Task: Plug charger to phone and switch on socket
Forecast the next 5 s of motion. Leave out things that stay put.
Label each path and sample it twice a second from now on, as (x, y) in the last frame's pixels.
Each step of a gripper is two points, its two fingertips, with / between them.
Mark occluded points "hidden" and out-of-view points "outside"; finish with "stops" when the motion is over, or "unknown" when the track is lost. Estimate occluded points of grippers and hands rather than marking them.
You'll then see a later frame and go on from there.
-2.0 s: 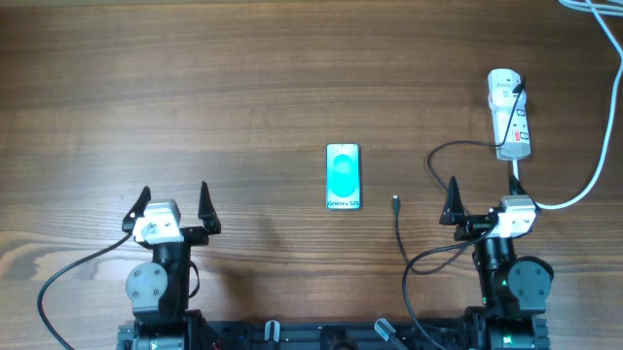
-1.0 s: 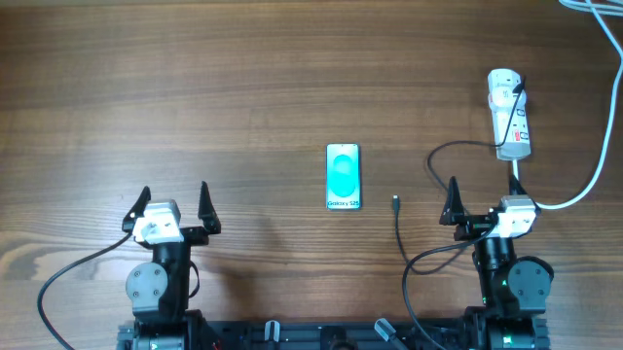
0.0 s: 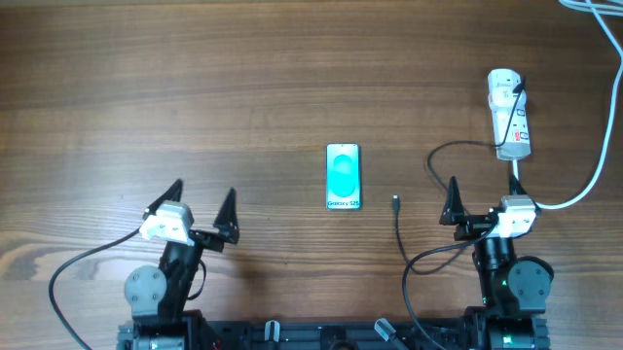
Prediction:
robot's left gripper: (185, 180)/(234, 190) (181, 166)/(234, 187) (206, 142)/(247, 143) (276, 162)/(329, 158) (316, 164)/(362, 163) (325, 176)/(370, 177) (323, 181)/(367, 181) (321, 179)/(364, 180) (319, 179)/(362, 180) (321, 181)/(361, 182) (326, 184)/(356, 184)

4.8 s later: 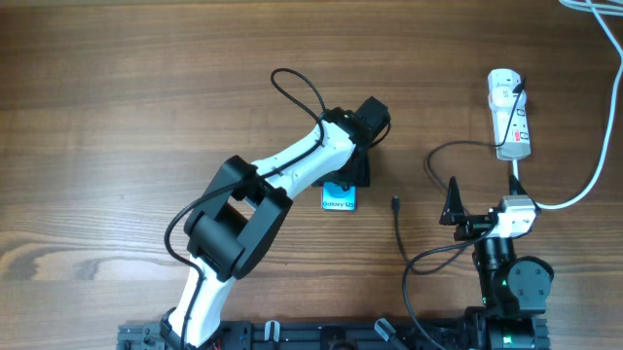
turquoise-screen smartphone: (340, 178) (332, 188) (345, 152) (334, 120) (311, 98) stops
robot's left gripper: (326, 182)/(357, 183) (318, 192)/(347, 192) (347, 173)/(373, 157) (324, 123)/(329, 91) (308, 114)/(310, 78) (308, 115)/(310, 77) (308, 115)/(310, 77) (308, 115)/(310, 77) (308, 115)/(310, 77) (308, 114)/(310, 76) (313, 121)/(318, 84)
robot's right gripper: (453, 178)/(509, 176) (453, 178)/(509, 176) (453, 178)/(509, 176) (453, 178)/(509, 176) (453, 178)/(509, 176) (453, 178)/(509, 176) (453, 178)/(509, 176) (414, 199)/(460, 176) (436, 197)/(486, 173) (421, 187)/(457, 174) (431, 147)/(485, 148)

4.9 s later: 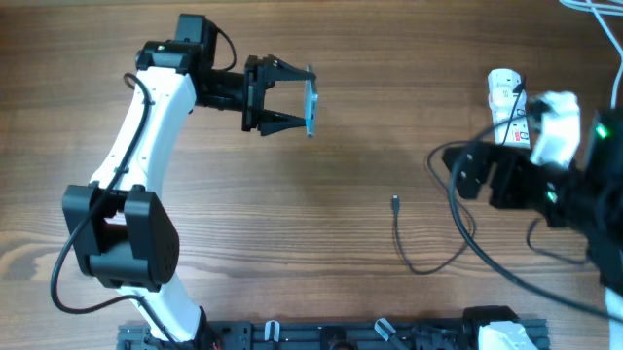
robot's left gripper: (309, 118)/(313, 81) (331, 121)/(340, 85) (333, 120)/(340, 83) (334, 117)/(341, 80) (333, 117)/(341, 80) (333, 117)/(341, 80) (332, 119)/(341, 78) (332, 126)/(344, 70) (335, 115)/(341, 80) (336, 109)/(340, 85) (337, 106)/(339, 88)
robot's right gripper: (444, 152)/(497, 156) (322, 136)/(384, 128) (311, 109)/(357, 106) (316, 92)/(348, 93) (318, 99)/(345, 100) (324, 101)/(340, 101) (332, 101)/(338, 101) (327, 94)/(329, 94) (333, 93)/(333, 94) (346, 93)/(346, 95) (342, 91)/(342, 93)

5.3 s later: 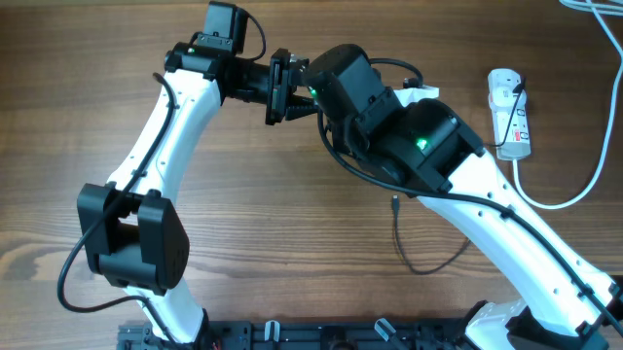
turquoise-screen smartphone: hidden hidden hidden (301, 90) (271, 110) (261, 118) stops
robot's left gripper: (337, 106)/(339, 88) (337, 101)/(339, 92) (337, 96)/(337, 96) (309, 88)/(309, 88) (274, 118)/(274, 118) (264, 121)/(264, 121) stops
robot's right gripper: (342, 91)/(342, 93) (340, 94)/(341, 96) (338, 75)/(342, 107) (397, 82)/(456, 111) (401, 171)/(453, 186) (375, 213)/(417, 215) (381, 217)/(407, 218) (387, 214)/(407, 215) (388, 214)/(406, 216) (392, 215)/(403, 216) (394, 215)/(400, 216)

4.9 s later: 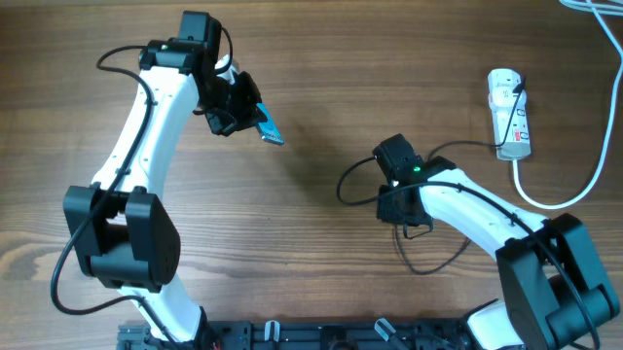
turquoise-screen smartphone: (261, 118) (261, 118) (264, 108) (283, 92) (317, 92) (339, 92) stops
black charging cable: (450, 194) (450, 194) (446, 194) (437, 189) (428, 181) (423, 174) stops
robot's left gripper: (264, 121)/(264, 120) (264, 121)/(264, 120) (264, 120)/(264, 120) (290, 86)/(290, 85) (333, 101)/(333, 101) (342, 104)/(342, 104) (341, 105)/(342, 105) (340, 109)/(340, 109) (342, 109)/(342, 108) stops
robot's right gripper: (394, 215)/(401, 216) (395, 215)/(399, 216) (398, 219)/(399, 219) (357, 204)/(358, 204) (344, 182)/(344, 181) (340, 173)/(341, 173) (352, 163)/(352, 163) (347, 169)/(348, 169) (345, 169)/(346, 169) (342, 167)/(343, 167) (340, 163)/(340, 163)

